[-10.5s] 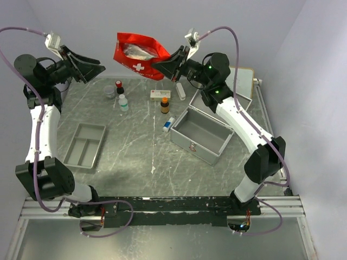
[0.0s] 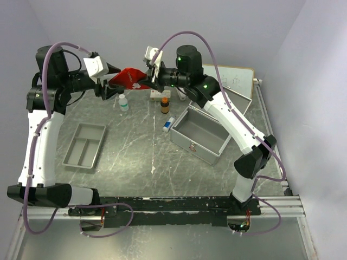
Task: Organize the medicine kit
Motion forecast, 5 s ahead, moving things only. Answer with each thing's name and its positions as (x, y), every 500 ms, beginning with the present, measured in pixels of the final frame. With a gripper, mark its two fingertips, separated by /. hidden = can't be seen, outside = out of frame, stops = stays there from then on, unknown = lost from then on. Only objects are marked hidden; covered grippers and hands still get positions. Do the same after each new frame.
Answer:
red first aid pouch: (131, 79) (131, 79) (133, 82) (135, 87) (132, 83) (131, 81) (130, 81) (131, 84) (131, 86) (131, 89) (133, 97)
robot's left gripper: (121, 70)/(126, 86) (128, 71)/(132, 83) (129, 75)/(130, 79) (130, 84)/(131, 86) (129, 80)/(129, 81) (129, 79)/(129, 79) (129, 80)/(129, 80) (129, 83)/(129, 84) (127, 85)/(128, 85) (128, 87)/(128, 87) (130, 94)/(130, 94)
robot's right gripper: (138, 81)/(138, 80) (138, 81)/(138, 80) (138, 82)/(139, 79) (146, 83)/(151, 74) (139, 77)/(142, 73) (126, 86)/(131, 80) (123, 84)/(129, 77) (123, 82)/(127, 77) (125, 77)/(125, 77) (127, 79)/(127, 79) (135, 91)/(135, 91)

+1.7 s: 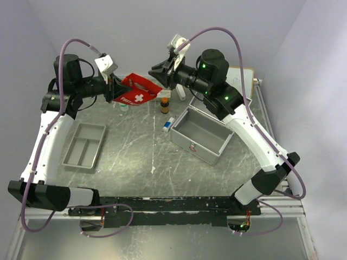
red first aid pouch: (137, 90) (131, 82) (131, 81) (130, 83) (131, 85) (131, 86) (132, 93) (134, 100) (134, 102) stops
robot's left gripper: (131, 87)/(131, 88) (128, 79)/(129, 79) (128, 78)/(129, 79) (129, 82)/(129, 82) (128, 84)/(128, 85) (127, 85)/(128, 86) (129, 91)/(129, 91) (130, 95)/(130, 95) (131, 98)/(131, 98) stops
robot's right gripper: (148, 72)/(151, 69) (132, 86)/(136, 80) (124, 87)/(129, 81) (123, 83)/(128, 76) (124, 80)/(127, 77) (125, 77)/(125, 77) (132, 86)/(133, 86) (136, 93)/(137, 93) (139, 94)/(139, 94) (161, 101)/(162, 101) (156, 89)/(168, 73)

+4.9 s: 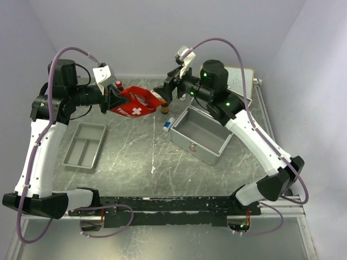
red first aid pouch: (137, 102) (135, 104) (134, 104) (135, 98) (135, 93) (137, 92) stops
robot's left gripper: (129, 99)/(130, 99) (130, 102)/(130, 102) (130, 101)/(130, 101) (132, 94)/(132, 94) (126, 85)/(132, 107) (126, 83)/(129, 93) (129, 78)/(132, 87) (129, 77)/(132, 83) (128, 81)/(130, 88) stops
robot's right gripper: (154, 88)/(167, 74) (153, 108)/(157, 87) (144, 112)/(144, 93) (137, 103)/(137, 101) (139, 97)/(139, 96) stops

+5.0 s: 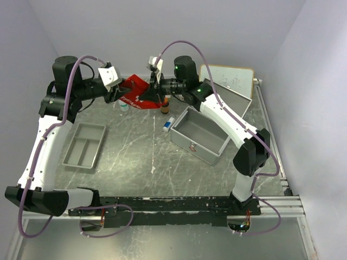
red first aid pouch: (139, 93) (137, 93) (135, 94) (130, 90) (127, 88) (127, 89) (127, 91) (128, 93) (128, 95) (128, 97) (128, 99)
robot's left gripper: (129, 82)/(132, 89) (131, 85)/(131, 85) (129, 87)/(129, 87) (126, 82)/(126, 82) (124, 82)/(124, 82) (125, 83)/(125, 83) (125, 84)/(125, 84) (125, 88)/(125, 88) (125, 88)/(125, 88) (125, 92)/(125, 92) (125, 93)/(125, 93)
robot's right gripper: (139, 98)/(139, 97) (139, 96)/(140, 95) (153, 86)/(158, 78) (144, 93)/(148, 90) (130, 85)/(135, 81) (126, 82)/(130, 78) (129, 79)/(129, 79) (128, 82)/(131, 80) (129, 83)/(131, 81) (128, 85)/(130, 82) (128, 84)/(128, 84)

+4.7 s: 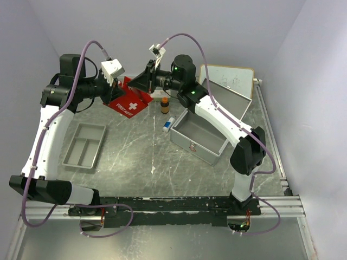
red first aid pouch: (128, 98) (128, 99) (128, 100) (128, 101) (130, 102) stops
robot's right gripper: (128, 84)/(129, 83) (128, 87)/(130, 85) (127, 89)/(130, 85) (129, 89)/(129, 88) (131, 91)/(132, 90) (137, 99)/(138, 99) (142, 106)/(142, 106) (152, 116)/(153, 115) (157, 117)/(164, 111) (151, 108)/(160, 91) (140, 107)/(146, 90)

